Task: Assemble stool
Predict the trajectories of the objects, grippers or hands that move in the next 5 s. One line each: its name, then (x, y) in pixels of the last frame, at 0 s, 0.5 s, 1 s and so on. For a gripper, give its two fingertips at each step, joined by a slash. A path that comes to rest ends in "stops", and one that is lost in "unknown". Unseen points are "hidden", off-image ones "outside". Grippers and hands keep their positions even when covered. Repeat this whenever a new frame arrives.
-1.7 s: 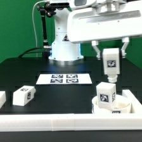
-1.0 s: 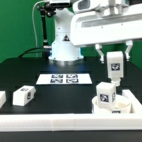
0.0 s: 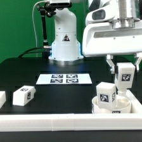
white stool leg: (125, 78) (125, 80) (126, 83) (125, 85) (126, 86) (126, 87) (124, 87) stops
gripper: (118, 72)/(132, 71) (119, 74)/(133, 73) (120, 78)/(134, 78) (120, 79)/(133, 78) (120, 81)/(134, 81) (120, 83)/(134, 82) (120, 83)/(133, 82) (112, 79)/(138, 78) (110, 68)/(137, 67) (109, 71)/(135, 70) (109, 70)/(135, 70)

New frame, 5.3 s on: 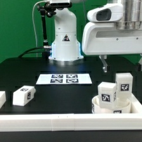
white stool leg: (107, 96) (107, 96) (107, 96) (107, 96) (106, 95) (106, 95) (105, 95) (105, 95) (104, 94) (103, 94) (103, 94)
gripper: (110, 71)/(136, 70) (111, 76)/(137, 74) (112, 77)/(135, 76) (117, 77)/(131, 76) (116, 77)/(130, 77) (119, 77)/(131, 79) (122, 76)/(130, 80) (123, 76)/(128, 80) (127, 77)/(127, 81) (128, 77)/(126, 81) (127, 76)/(125, 81)

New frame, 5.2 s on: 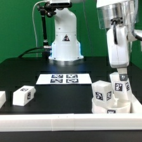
gripper: (126, 73)/(125, 80) (126, 67)/(127, 74) (121, 66)/(134, 71) (117, 66)/(137, 70) (114, 66)/(141, 67) (114, 67)/(141, 66) (116, 70)/(135, 65) (117, 72)/(130, 67) (120, 80)/(133, 74) (117, 82)/(131, 77) (120, 81)/(127, 78)

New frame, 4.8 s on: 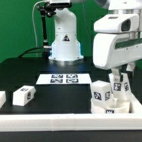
white stool leg: (120, 87) (117, 86) (118, 87) (118, 87) (119, 88) (123, 90) (126, 90) (127, 90) (128, 91) stops
white stool leg: (102, 94) (97, 94) (97, 94) (96, 94) (96, 94) (96, 92) (97, 92) (99, 94) (101, 95) stops
round white stool seat: (110, 105) (107, 105) (106, 105) (106, 105) (106, 105) (108, 105) (110, 105) (110, 105) (111, 106) stops
gripper: (120, 81)/(128, 78) (118, 80)/(126, 78) (113, 82)/(126, 81) (113, 81)/(127, 82) (113, 81)/(127, 82) (116, 81)/(126, 84) (120, 81)/(126, 84) (124, 81)/(125, 85) (130, 82)/(126, 86) (132, 79)/(127, 85) (132, 72)/(129, 78)

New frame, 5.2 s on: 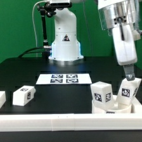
white stool leg: (128, 91) (128, 91) (128, 91) (128, 91) (128, 91) (128, 91) (128, 91) (128, 91) (128, 91) (128, 92) (126, 93)
white stool leg: (102, 95) (102, 95) (102, 95) (102, 95) (102, 95) (102, 95) (102, 95) (102, 95) (102, 95) (101, 95) (98, 94)
gripper: (130, 73)/(131, 79) (125, 71)/(140, 77) (120, 73)/outside (118, 75)/outside (116, 76)/outside (119, 77)/(141, 73) (119, 80)/(135, 74) (119, 85)/(133, 79) (122, 85)/(130, 82) (119, 85)/(130, 83) (118, 86)/(132, 85)

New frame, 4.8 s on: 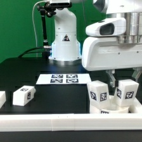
white stool leg: (126, 93) (125, 93) (124, 93) (124, 93) (124, 93) (123, 93) stops
white stool leg: (99, 94) (98, 94) (99, 94) (100, 94) (100, 95) (101, 95) (101, 95) stops
round white stool seat: (110, 107) (110, 107) (112, 107) stops
gripper: (117, 86)/(130, 84) (118, 86)/(132, 85) (119, 85)/(133, 86) (123, 85)/(135, 87) (127, 85)/(134, 87) (129, 85)/(130, 89) (131, 86)/(128, 89) (132, 84)/(127, 90) (136, 77)/(133, 82) (130, 77)/(141, 82) (128, 73)/outside

